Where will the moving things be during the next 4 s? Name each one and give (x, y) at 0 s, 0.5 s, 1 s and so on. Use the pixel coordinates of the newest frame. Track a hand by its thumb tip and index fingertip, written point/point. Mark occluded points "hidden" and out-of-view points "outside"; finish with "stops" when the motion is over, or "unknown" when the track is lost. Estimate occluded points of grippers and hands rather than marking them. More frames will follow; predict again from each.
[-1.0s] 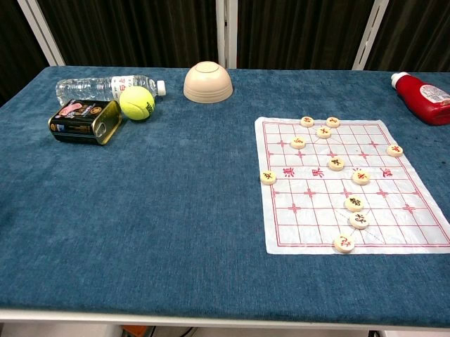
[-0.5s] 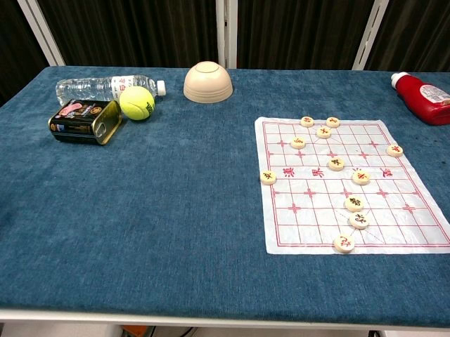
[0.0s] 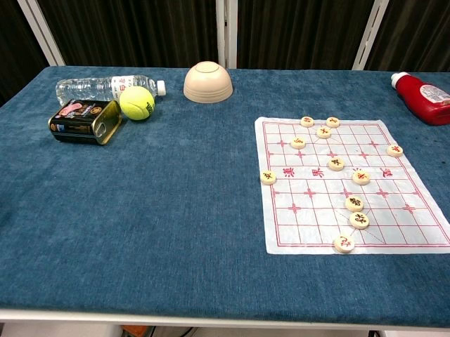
round wooden xiangqi piece with black character: (268, 177) (268, 177) (268, 177) (268, 177) (269, 176) (270, 170) (269, 164) stops
silver five-fingered robot hand: outside (356, 162)/(320, 89) (298, 181)/(267, 132) (277, 187)/(257, 159) (275, 185)/(262, 167) (276, 177)/(264, 162) (274, 170)/(260, 150) (294, 153)/(272, 110) (325, 129)/(299, 65)

